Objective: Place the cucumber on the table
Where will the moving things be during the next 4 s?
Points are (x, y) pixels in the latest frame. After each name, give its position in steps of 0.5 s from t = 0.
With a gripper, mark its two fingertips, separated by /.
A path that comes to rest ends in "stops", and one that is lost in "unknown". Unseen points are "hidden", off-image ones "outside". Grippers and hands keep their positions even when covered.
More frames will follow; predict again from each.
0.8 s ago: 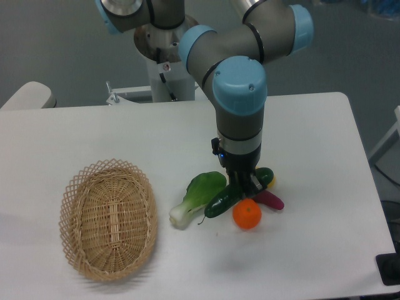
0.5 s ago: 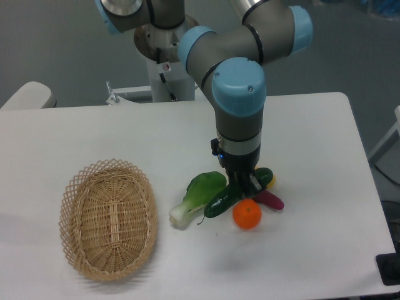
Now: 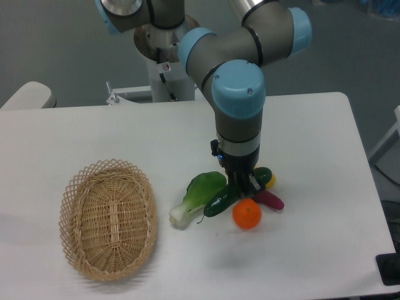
dark green cucumber: (238, 192) (244, 191) (246, 221) (243, 251) (234, 257) (229, 257) (229, 258) stops
gripper: (242, 192)/(236, 184) (247, 190)/(242, 182) (263, 215)/(258, 206) (248, 251)/(243, 243) (237, 255)/(232, 247) (236, 258)/(226, 244) (242, 265)/(221, 237) (208, 261)/(187, 233) (189, 234)/(168, 205)

